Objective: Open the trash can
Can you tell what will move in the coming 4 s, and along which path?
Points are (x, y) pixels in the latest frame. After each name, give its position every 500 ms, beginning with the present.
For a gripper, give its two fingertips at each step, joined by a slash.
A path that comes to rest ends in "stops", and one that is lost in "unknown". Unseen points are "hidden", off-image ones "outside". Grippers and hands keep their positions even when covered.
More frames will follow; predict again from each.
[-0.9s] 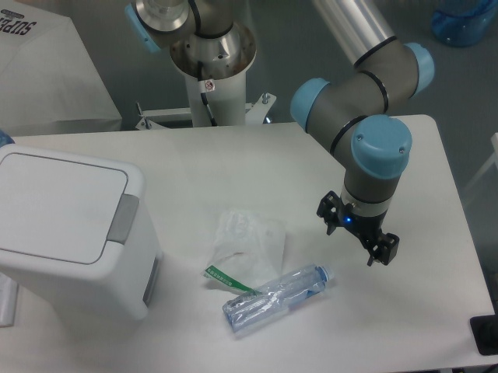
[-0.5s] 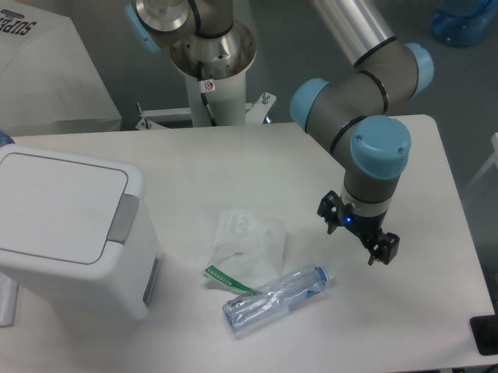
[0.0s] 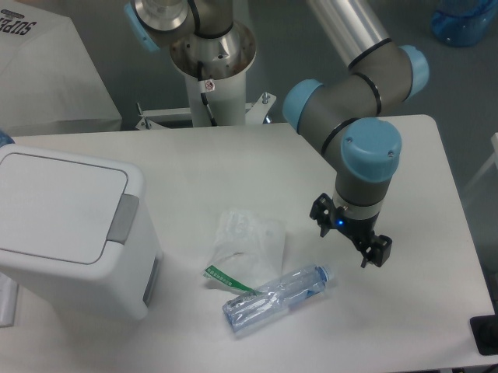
white trash can lid: (60, 207) (60, 207) (60, 207) (60, 207) (60, 207) (60, 207) (33, 179) (6, 169) (6, 176)
gripper: (366, 262)/(328, 234) (339, 271)/(299, 245) (279, 289)/(232, 269) (233, 274)/(181, 252) (188, 249)/(134, 222) (178, 245)/(125, 218) (179, 254)/(126, 227) (179, 254)/(126, 226) (222, 257)/(167, 231)

